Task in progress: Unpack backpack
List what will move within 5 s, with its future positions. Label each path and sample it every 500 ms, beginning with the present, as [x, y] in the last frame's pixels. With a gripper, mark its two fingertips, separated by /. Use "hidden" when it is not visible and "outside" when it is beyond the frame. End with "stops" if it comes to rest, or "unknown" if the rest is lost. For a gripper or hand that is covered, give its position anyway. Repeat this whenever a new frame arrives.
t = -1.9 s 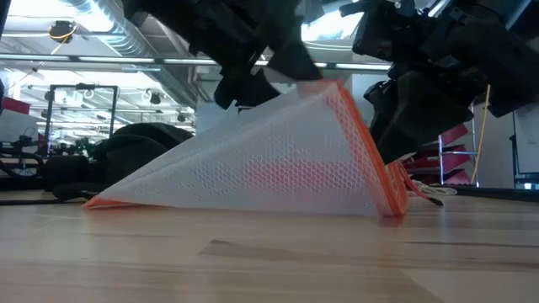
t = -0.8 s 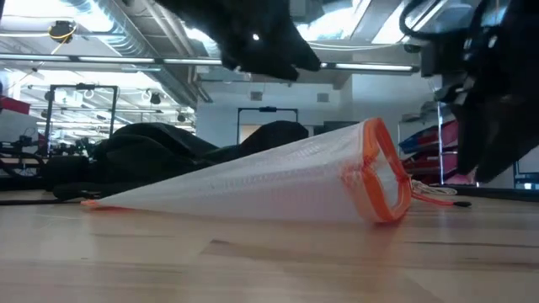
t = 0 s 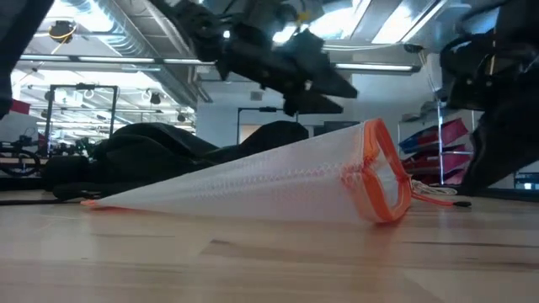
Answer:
white mesh pouch with orange zipper: [285, 178] [285, 178] [285, 179] [286, 180] [286, 181] [285, 183] [285, 184] [282, 183] [278, 183] [275, 182] [269, 183]
robot's left gripper: [339, 109]/[353, 95] [371, 163]/[388, 159] [382, 162]/[391, 159] [389, 162]/[396, 159] [382, 168]/[390, 168] [382, 168]/[390, 168] [382, 168]/[390, 168] [376, 178]/[383, 179] [380, 173]/[387, 175] [385, 175]/[384, 180] [385, 178]/[385, 180]
robot's right gripper: [465, 193]/[462, 191] [457, 192]/[455, 196] [436, 178]/[438, 181] [412, 168]/[418, 176] [408, 179]/[415, 187] [403, 174]/[410, 184] [390, 182]/[401, 196] [389, 186]/[393, 194] [380, 173]/[380, 174] [377, 182]/[377, 182] [387, 194]/[387, 195]

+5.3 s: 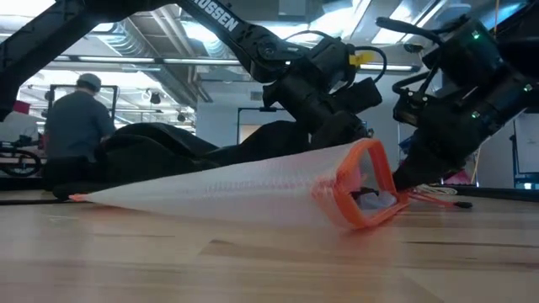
white mesh pouch with orange zipper: [265, 186] [264, 187] [264, 189] [267, 189] [269, 189] [288, 189] [289, 188] [289, 187] [291, 189] [298, 190] [304, 188]
robot's left gripper: [387, 178]/[386, 178] [390, 178]/[390, 178] [389, 179]/[389, 180] [383, 184]/[383, 184] [376, 180]/[376, 180] [370, 183]/[370, 183] [370, 184]/[370, 184] [371, 186]/[371, 186] [370, 186]/[370, 186] [367, 186]/[367, 186] [365, 189]/[365, 189]
robot's right gripper: [382, 191]/[382, 191] [383, 192]/[383, 192] [383, 192]/[383, 192] [384, 186]/[384, 191] [415, 168]/[416, 177] [431, 190]/[429, 192] [440, 202]/[438, 205] [442, 215]/[439, 215] [445, 217]/[445, 217] [468, 205]/[468, 205] [414, 189]/[414, 188]

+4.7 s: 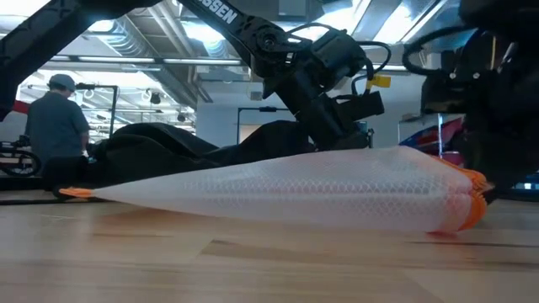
robot's right gripper: [461, 216]/[461, 216] [405, 180]/[406, 178] [393, 207]/[396, 194] [399, 210]/[401, 196] [404, 220]/[404, 210] [403, 221]/[403, 217] [404, 218]/[404, 218] [434, 212]/[434, 212] [426, 197]/[426, 196] [435, 205]/[450, 201] [439, 204]/[443, 200]

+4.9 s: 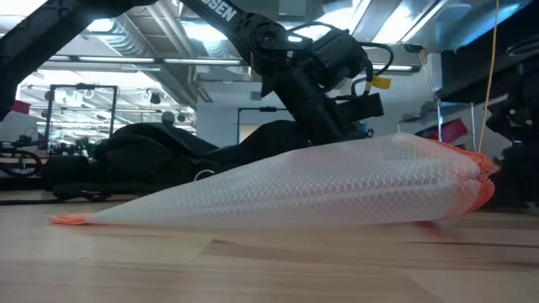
white mesh pouch with orange zipper: [305, 183] [305, 185] [306, 185] [306, 185] [306, 185] [300, 185] [295, 184] [289, 184] [281, 183] [275, 185] [262, 185]
robot's left gripper: [366, 191]/[366, 191] [367, 191]/[367, 191] [367, 190]/[367, 190] [367, 191]/[367, 191] [366, 191]/[366, 191] [366, 192]/[366, 192] [366, 192]/[366, 192] [366, 191]/[368, 197] [380, 164]/[380, 170] [362, 167]/[362, 163] [363, 154]/[353, 138]
robot's right gripper: [442, 202]/[446, 201] [437, 203]/[439, 200] [416, 202]/[422, 200] [412, 206]/[415, 205] [412, 208]/[413, 208] [406, 212]/[406, 212] [405, 214]/[405, 214] [409, 208]/[409, 208] [413, 164]/[413, 164] [399, 135]/[399, 135] [381, 94]/[381, 94]

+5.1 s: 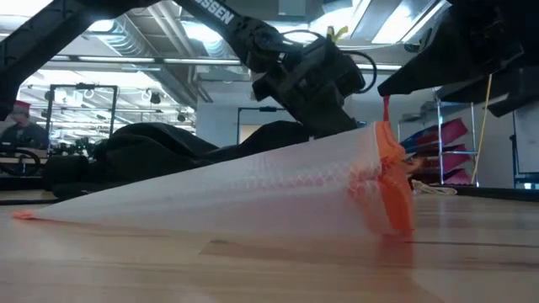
white mesh pouch with orange zipper: [259, 185] [259, 185] [259, 185] [259, 185] [260, 184] [262, 175] [265, 165] [259, 147] [254, 137] [259, 157] [261, 163]
robot's left gripper: [368, 155]/[358, 141] [379, 158]/[369, 152] [389, 155]/[375, 154] [382, 158]/[380, 158] [377, 160]/[376, 160] [366, 136]/[366, 136] [342, 111]/[342, 111] [323, 66]/[323, 66] [308, 54]/[308, 54] [309, 64]/[304, 60] [310, 71]/[300, 64]
robot's right gripper: [381, 93]/[381, 93] [379, 89]/[379, 89] [379, 89]/[379, 89] [380, 89]/[380, 89] [400, 107]/[400, 107] [437, 116]/[437, 116] [421, 94]/[421, 94] [383, 91]/[383, 91] [356, 70]/[356, 70] stops

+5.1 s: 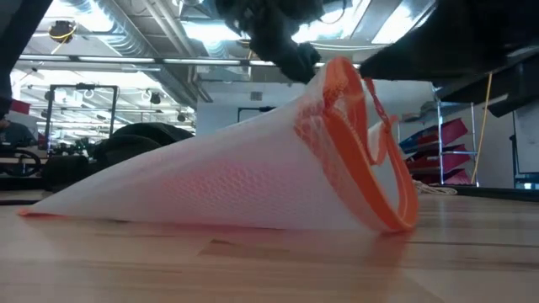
white mesh pouch with orange zipper: [261, 163] [263, 157] [264, 157] [236, 164] [215, 164] [220, 158] [226, 150] [231, 148] [232, 141] [233, 137] [235, 135]
robot's left gripper: [312, 83]/[300, 75] [358, 147]/[339, 143] [373, 131]/[345, 113] [328, 142]/[299, 144] [200, 94]/[131, 80] [82, 21]/outside [70, 75]/outside [151, 78]/outside [127, 28]/outside [129, 25]/outside [98, 0]/outside
robot's right gripper: [362, 73]/[362, 73] [454, 148]/[454, 148] [430, 140]/[430, 140] [425, 132]/[425, 132] [374, 149]/[374, 149] [146, 104]/[146, 104] [25, 12]/[25, 12] outside outside outside outside

